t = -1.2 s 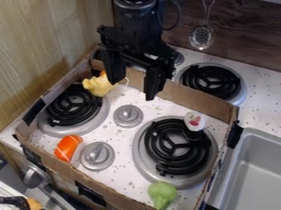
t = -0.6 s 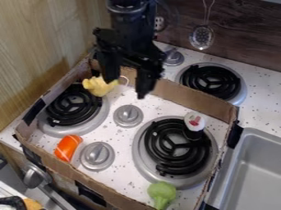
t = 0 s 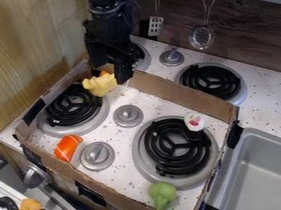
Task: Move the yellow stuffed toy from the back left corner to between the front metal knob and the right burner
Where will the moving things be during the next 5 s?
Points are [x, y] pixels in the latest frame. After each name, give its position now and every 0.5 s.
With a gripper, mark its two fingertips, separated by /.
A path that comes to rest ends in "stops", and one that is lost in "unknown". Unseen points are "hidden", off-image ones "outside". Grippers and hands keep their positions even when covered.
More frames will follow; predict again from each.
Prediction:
yellow stuffed toy: [101, 85] [101, 85] [100, 84] [102, 86] [112, 93] [112, 93] [111, 87] [109, 74] [119, 83] [134, 104] [137, 119]
black robot gripper: [98, 67]/[120, 84] [90, 68]/[109, 84] [81, 67]/[98, 82] [85, 70]/[100, 84] [90, 87]/[107, 103] [96, 91]/[106, 102] [100, 89]/[105, 96] [97, 77]/[103, 83] [109, 89]/[115, 95] [124, 109]/[131, 114] [128, 124]/[135, 129]

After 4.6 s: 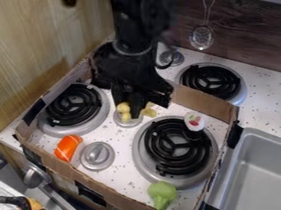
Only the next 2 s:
yellow stuffed toy: [137, 108] [137, 122] [137, 133] [132, 138] [120, 140]
black robot gripper: [127, 113]/[134, 118] [128, 127]/[135, 132] [124, 134]/[140, 142] [116, 127]/[149, 140] [111, 107]/[148, 122]

